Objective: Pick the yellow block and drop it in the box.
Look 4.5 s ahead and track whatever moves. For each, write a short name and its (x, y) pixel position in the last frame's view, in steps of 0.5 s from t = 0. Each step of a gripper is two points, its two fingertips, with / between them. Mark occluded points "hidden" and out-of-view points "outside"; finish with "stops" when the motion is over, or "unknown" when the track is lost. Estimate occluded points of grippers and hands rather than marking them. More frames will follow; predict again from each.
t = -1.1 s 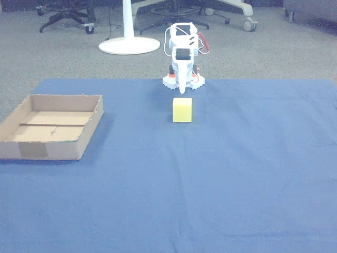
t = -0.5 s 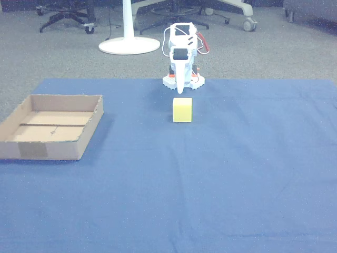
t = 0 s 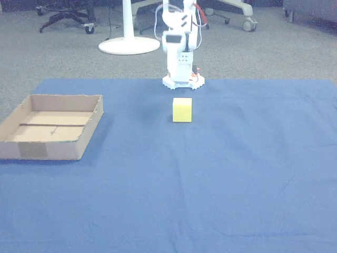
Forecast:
yellow block: (182, 110) (182, 110) (183, 107) (123, 55) (50, 72) (30, 117) (31, 119) (33, 120) stops
white robot gripper: (172, 76)/(173, 75) (178, 114)/(179, 103) (184, 118)/(183, 106) (114, 55)/(128, 58) (37, 66)/(62, 73) (45, 101)/(62, 110) (94, 98)/(104, 104) (142, 96)/(147, 97) (181, 94)/(181, 92) (184, 93)/(184, 91)

